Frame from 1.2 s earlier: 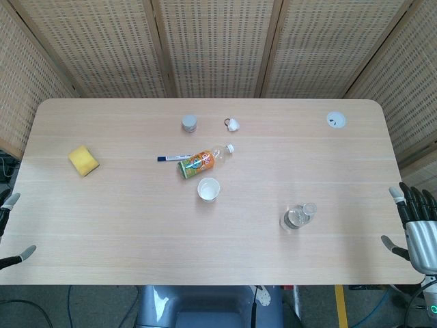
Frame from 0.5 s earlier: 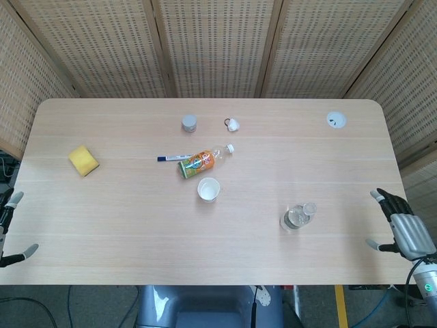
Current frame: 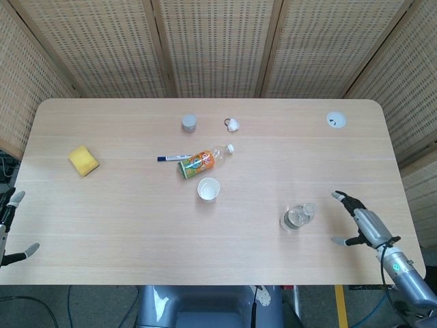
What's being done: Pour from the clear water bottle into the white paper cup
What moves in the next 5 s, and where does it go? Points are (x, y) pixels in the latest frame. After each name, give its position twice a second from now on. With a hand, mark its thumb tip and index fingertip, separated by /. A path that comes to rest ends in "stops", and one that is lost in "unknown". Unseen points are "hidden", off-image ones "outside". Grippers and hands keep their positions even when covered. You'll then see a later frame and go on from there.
clear water bottle: (297, 217) (297, 217) (297, 217) (291, 216) (288, 208) (286, 195) (271, 182) (258, 178) stops
left robot hand: (39, 244)/(24, 192) (34, 241)/(17, 189) (33, 241)/(17, 189) (34, 240)/(17, 188) (34, 239)/(17, 187) (33, 239)/(16, 186) (33, 238)/(15, 185) (33, 238)/(15, 184) (31, 237)/(13, 184) stops
right robot hand: (332, 239)/(333, 193) (304, 236)/(303, 193) (292, 232)/(294, 190) (284, 229)/(283, 192) (279, 219)/(277, 201) (276, 204)/(276, 186) (270, 194)/(268, 172) (261, 188)/(257, 170) (259, 184)/(254, 169) stops

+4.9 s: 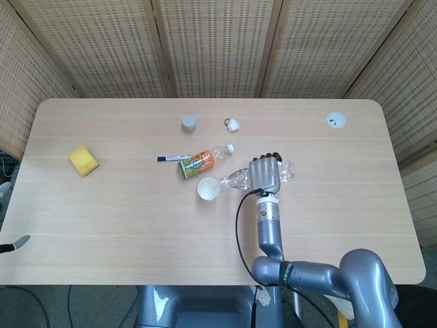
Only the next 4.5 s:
clear water bottle: (259, 176) (262, 175) (261, 175) (258, 175) (255, 173) (259, 177) (265, 189) (264, 196) stops
right robot hand: (258, 183)/(251, 169) (260, 182)/(252, 168) (259, 182)/(253, 167) (258, 184)/(254, 167) (257, 187)/(258, 165) (248, 185)/(254, 167) (253, 195)/(257, 178) (254, 206)/(255, 182) (263, 213)/(265, 175) (292, 219)/(293, 174)

